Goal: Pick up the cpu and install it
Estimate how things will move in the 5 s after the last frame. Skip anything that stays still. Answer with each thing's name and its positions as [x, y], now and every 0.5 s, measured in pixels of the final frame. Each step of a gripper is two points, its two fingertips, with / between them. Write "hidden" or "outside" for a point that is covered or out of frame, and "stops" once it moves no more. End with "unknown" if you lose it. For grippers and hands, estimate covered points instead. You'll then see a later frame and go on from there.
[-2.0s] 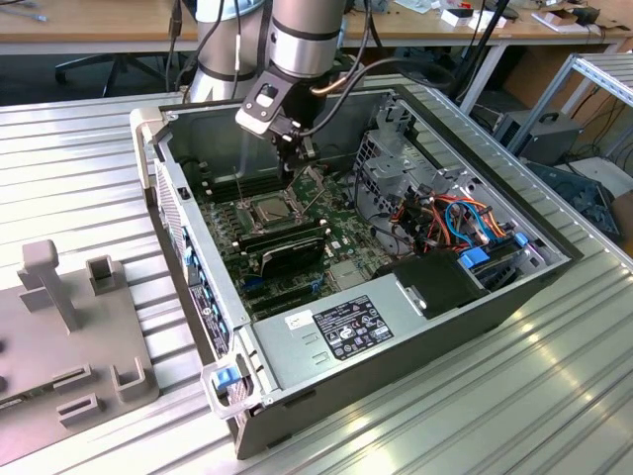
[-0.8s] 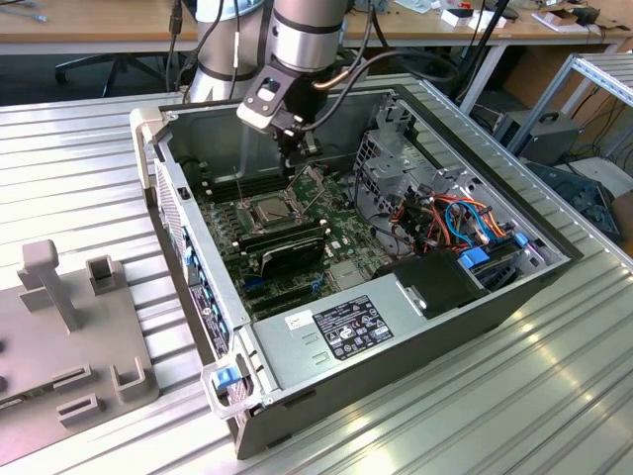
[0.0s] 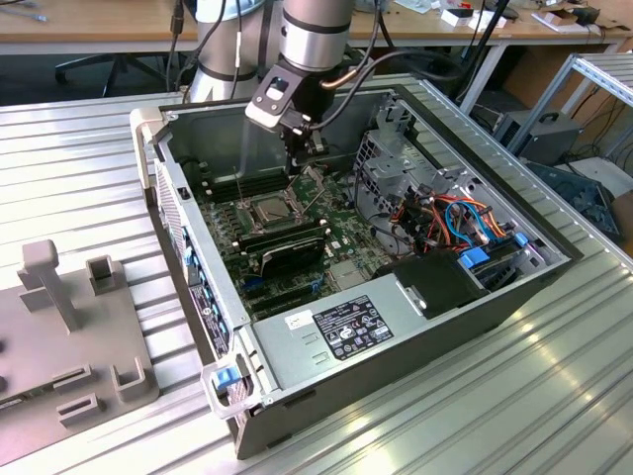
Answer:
gripper: [293, 172]/[293, 171] [299, 170]/[299, 170] [306, 169]/[306, 169] [316, 167]/[316, 167] [325, 165]/[325, 165] [329, 165]/[329, 164] [329, 169]/[329, 169] [329, 173]/[329, 173] [329, 175]/[329, 175] [326, 176]/[326, 175] [320, 177]/[320, 177]

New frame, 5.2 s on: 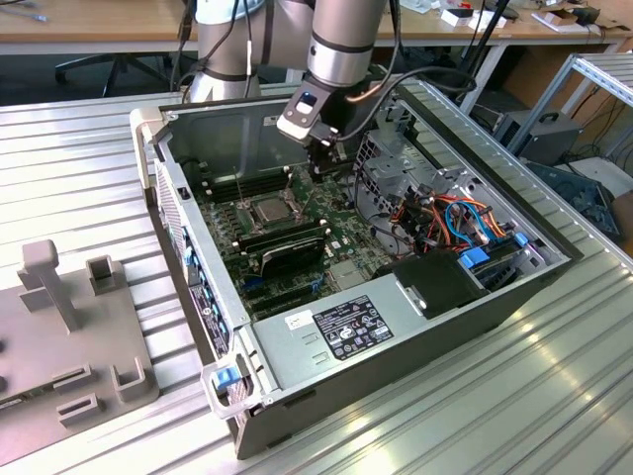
metal CPU socket retention plate: [299, 188] [291, 189] [284, 192] [278, 196] [276, 198] [275, 200] [274, 202] [273, 204] [273, 206] stops
gripper: [317, 177]/[317, 177] [307, 180]/[307, 179] [285, 187]/[285, 187] [278, 193]/[278, 193] [273, 196]/[273, 196] [272, 197]/[272, 197] [267, 199]/[267, 198] [266, 200]/[265, 200] [262, 204]/[262, 204] [261, 208]/[261, 208] [261, 209]/[260, 209]

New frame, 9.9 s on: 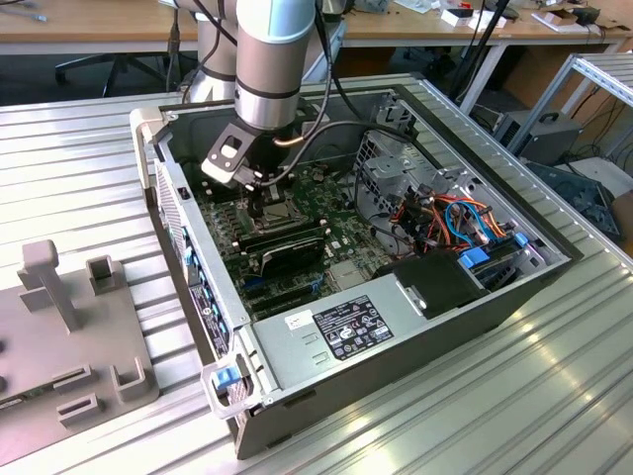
gripper: [256, 212]/[256, 212] [257, 211]/[256, 210] [256, 211]/[255, 211] [255, 213]/[255, 213] [254, 214]/[254, 214] [254, 214]/[254, 213] [255, 210]/[255, 210] [255, 206]/[255, 205] [256, 202]/[256, 202] [257, 197]/[256, 197] [257, 196]/[257, 196]

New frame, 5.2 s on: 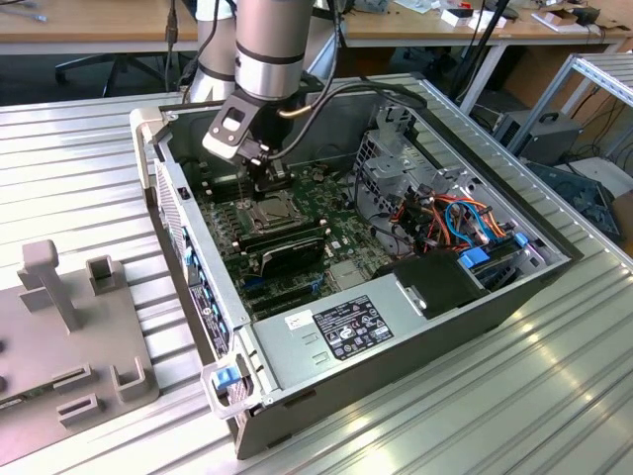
gripper: [258, 196]/[258, 196] [264, 195]/[264, 194] [272, 193]/[271, 193] [278, 191]/[278, 191] stops

